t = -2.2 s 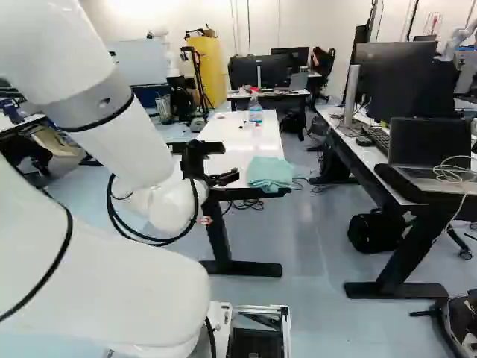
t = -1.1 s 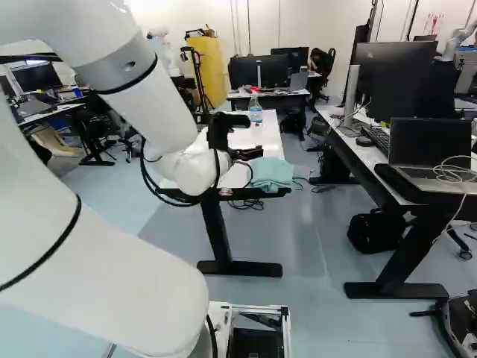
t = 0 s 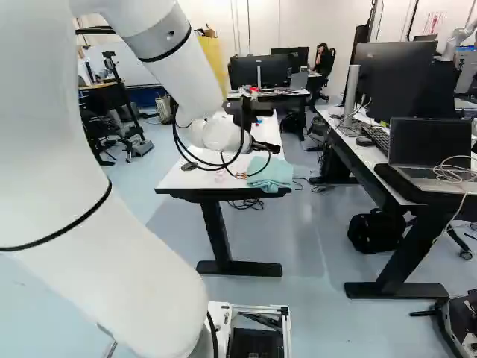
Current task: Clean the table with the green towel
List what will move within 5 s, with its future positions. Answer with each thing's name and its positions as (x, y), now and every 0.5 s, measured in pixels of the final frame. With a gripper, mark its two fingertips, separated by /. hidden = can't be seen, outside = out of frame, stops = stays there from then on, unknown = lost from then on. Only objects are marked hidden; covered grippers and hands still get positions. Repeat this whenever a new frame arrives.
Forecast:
green towel: (270, 174) (270, 174) (270, 174) (270, 174) (270, 174) (271, 175) (273, 175) (270, 174) (263, 172) (257, 170) (246, 169)
robot's right gripper: (248, 149)/(278, 152) (253, 154)/(284, 158) (258, 160)/(287, 165) (259, 160)/(289, 166) (260, 166)/(289, 172) (260, 168)/(288, 174) (270, 173)/(279, 174) (272, 170)/(276, 171) (267, 163)/(271, 164) (256, 161)/(260, 161) (244, 161)/(248, 161)

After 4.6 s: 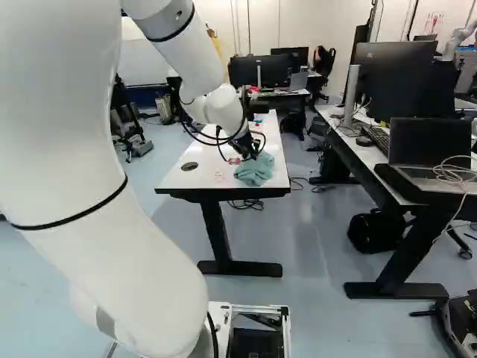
green towel: (256, 169) (244, 169) (233, 169) (234, 172) (233, 174) (231, 173) (229, 173) (226, 177) (223, 181) (224, 180) (226, 176)
robot's right gripper: (254, 161)/(258, 161) (242, 161)/(246, 161) (231, 161)/(235, 161) (232, 166)/(236, 166) (232, 171)/(236, 171) (232, 174)/(236, 174) (228, 172)/(232, 172) (218, 174)/(222, 174) (216, 180)/(220, 180) (227, 180)/(231, 180) (234, 174)/(238, 174)

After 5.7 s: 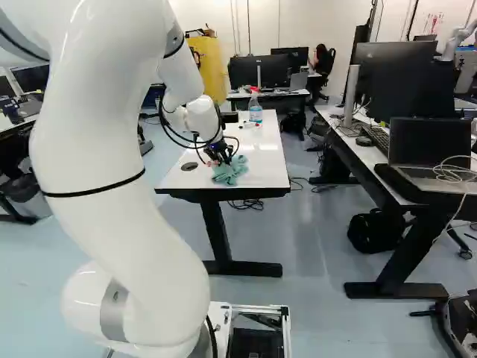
green towel: (230, 170) (221, 171) (216, 176) (221, 181) (229, 181) (233, 182) (234, 184) (239, 185) (246, 185) (250, 184) (249, 173)
robot's right gripper: (227, 168)/(231, 168) (217, 170)/(220, 170) (212, 176)/(216, 175) (218, 178)/(222, 178) (230, 178)/(234, 179) (233, 178)/(237, 178) (232, 176)/(236, 176) (238, 179)/(242, 179) (249, 179)/(253, 180) (249, 177)/(253, 178) (249, 164)/(254, 165)

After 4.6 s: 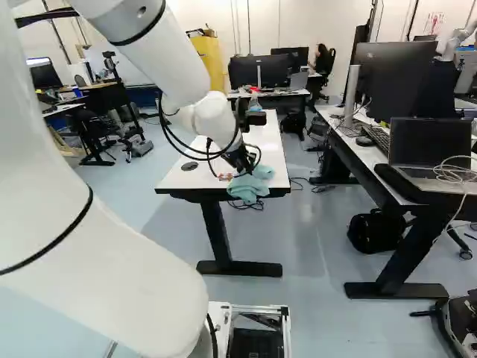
green towel: (250, 183) (249, 171) (247, 162) (245, 156) (241, 154) (239, 154) stops
robot's right gripper: (249, 175)/(253, 176) (249, 162)/(254, 162) (249, 155)/(253, 155) (245, 149)/(249, 150) (239, 145)/(243, 145) (234, 142)/(237, 142) (234, 146)/(238, 146) (235, 153)/(238, 153) stops

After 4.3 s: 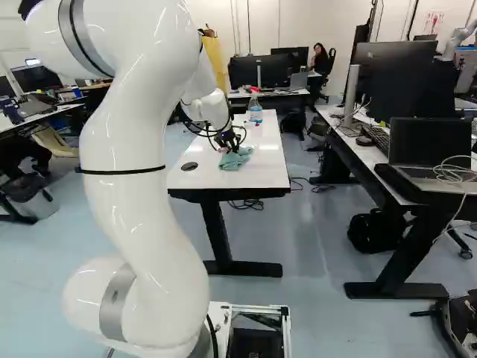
green towel: (236, 158) (236, 156) (237, 155) (236, 152) (232, 150) (226, 151) (224, 153) (229, 156) (237, 155) (241, 151) (240, 148)
robot's right gripper: (235, 156)/(238, 156) (234, 158)/(238, 158) (237, 154)/(240, 154) (237, 150)/(240, 150) (231, 147)/(234, 147) (222, 148)/(225, 148) (221, 152)/(224, 152) (227, 155)/(231, 155) (237, 154)/(240, 154) (240, 150)/(243, 150) (239, 146)/(242, 146)

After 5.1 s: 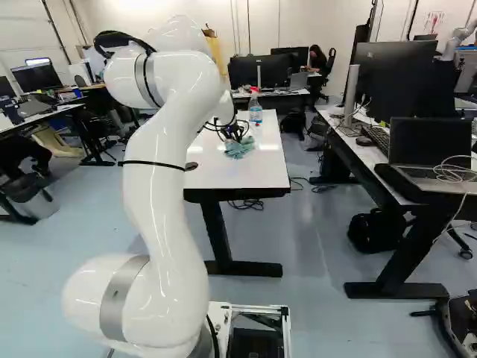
green towel: (239, 147) (233, 147) (226, 147) (222, 149) (219, 153) (225, 156) (231, 160) (233, 159) (235, 157) (233, 162) (233, 163)
robot's right gripper: (238, 145)/(241, 145) (231, 143)/(234, 143) (223, 144)/(226, 144) (218, 148)/(221, 148) (217, 152)/(220, 152) (223, 155)/(226, 155) (231, 158)/(234, 158) (232, 156)/(236, 156) (233, 153)/(236, 153) (231, 158)/(234, 158) (230, 160)/(234, 160)

